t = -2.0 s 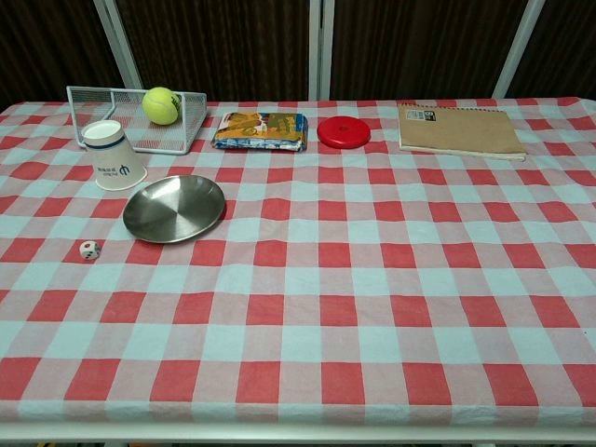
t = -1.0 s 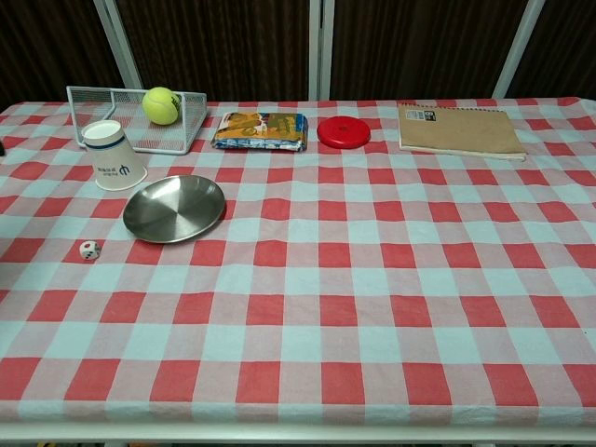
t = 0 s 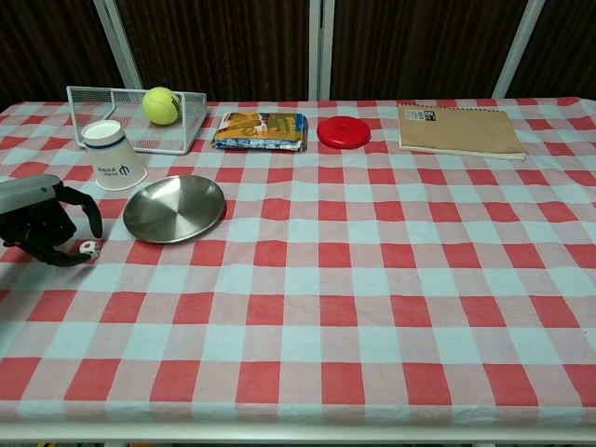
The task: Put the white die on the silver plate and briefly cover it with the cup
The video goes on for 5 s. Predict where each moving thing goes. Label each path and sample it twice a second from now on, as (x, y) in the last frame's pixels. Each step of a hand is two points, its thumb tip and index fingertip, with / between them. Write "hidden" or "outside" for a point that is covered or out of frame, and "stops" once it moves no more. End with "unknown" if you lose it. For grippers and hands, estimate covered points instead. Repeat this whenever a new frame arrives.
white die: (89, 250) (96, 241) (131, 205) (163, 215) (167, 216) (168, 216) (168, 216) (168, 216) hidden hidden hidden
white paper cup: (114, 156) (114, 156) (114, 156) (114, 156) (114, 156) (114, 156) (113, 154) (116, 152) (149, 180) (167, 194) (172, 196)
black robot hand: (90, 257)/(98, 237) (100, 247)/(103, 234) (133, 205)/(138, 189) (157, 196)/(169, 165) (64, 161)/(68, 130) (78, 161)/(74, 116) (110, 157)/(103, 121) (115, 153)/(108, 116) (145, 185)/(149, 142) (164, 200)/(169, 157) (169, 201)/(173, 158)

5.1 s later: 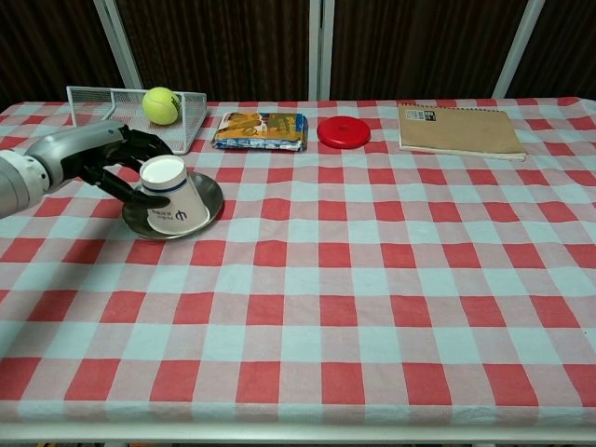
white paper cup: (173, 197) (161, 183) (172, 195) (168, 186) (162, 180) (165, 188) (177, 203) (177, 202) (169, 193) (169, 189) (145, 154)
silver plate: (172, 205) (174, 206) (174, 206) (174, 206) (175, 207) (178, 208) (182, 213) (184, 216) (178, 212) (183, 214) (179, 208)
black robot hand: (170, 201)/(174, 158) (158, 188)/(159, 147) (168, 201)/(173, 158) (166, 191)/(167, 150) (161, 185)/(160, 144) (163, 193)/(164, 151) (173, 210)/(179, 165) (173, 208)/(179, 164) (166, 199)/(169, 156) (166, 195)/(169, 151) (142, 160)/(140, 115)

